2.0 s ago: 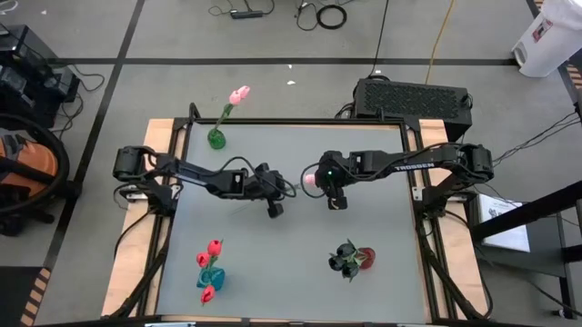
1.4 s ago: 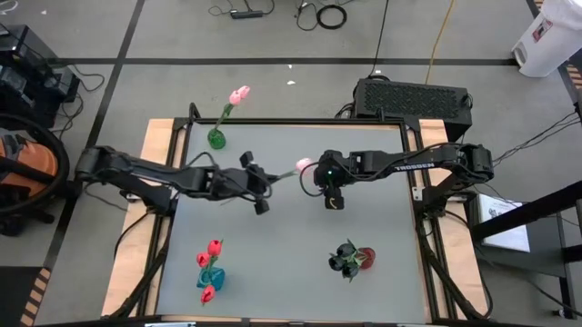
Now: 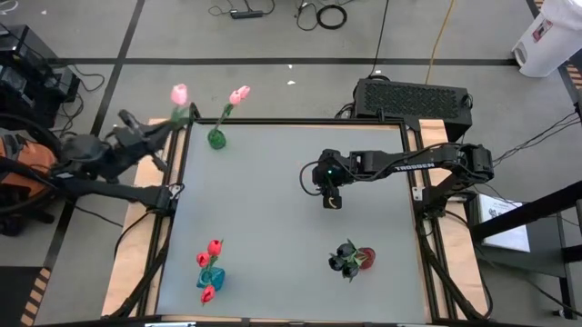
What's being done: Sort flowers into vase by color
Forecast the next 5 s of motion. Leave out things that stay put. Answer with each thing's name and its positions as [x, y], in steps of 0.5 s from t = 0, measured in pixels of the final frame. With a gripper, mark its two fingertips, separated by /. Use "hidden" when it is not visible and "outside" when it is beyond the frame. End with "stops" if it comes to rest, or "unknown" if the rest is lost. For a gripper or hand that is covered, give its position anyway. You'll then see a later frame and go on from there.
pink tulip with green stem: [176, 119] [154, 115] [159, 117] [179, 129] [191, 135] [189, 132] [179, 125] [180, 117] [187, 105] [191, 93] [197, 83]
robot's left gripper: [180, 123]/[180, 123] [152, 117]/[152, 117] [165, 120]/[165, 120] [183, 131]/[184, 131] [195, 139]/[196, 139] [195, 137]/[195, 138] [184, 128]/[184, 128] [185, 120]/[185, 120] [191, 109]/[192, 109] [196, 95]/[197, 95] [200, 86]/[201, 86]

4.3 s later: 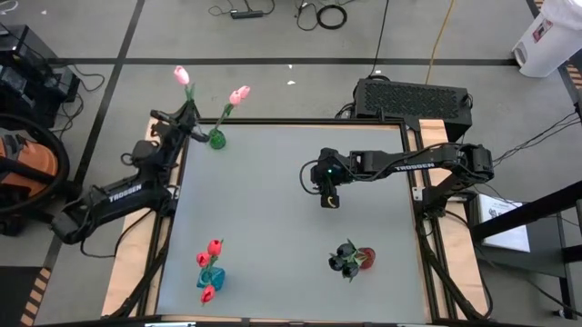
pink tulip with green stem: [189, 97] [195, 87] [199, 81] [202, 81] [202, 82] [204, 83] [206, 84] [209, 86] [215, 91] [225, 94] [227, 95]
robot's left gripper: [193, 101]/[193, 101] [198, 89]/[198, 89] [202, 84]/[202, 84] [203, 84]/[203, 84] [205, 84]/[205, 84] [207, 85]/[207, 85] [209, 86]/[210, 87] [211, 89]/[212, 89] [210, 90]/[218, 94] [205, 92]/[214, 97] [197, 94]/[206, 99]

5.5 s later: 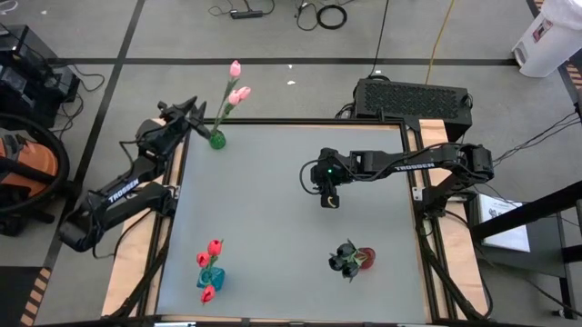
robot's left gripper: [198, 97]/[206, 103] [196, 103]/[203, 110] [204, 116]/[209, 124] [207, 120]/[213, 127] [217, 135]/[219, 143] [227, 158]/[225, 168] stops

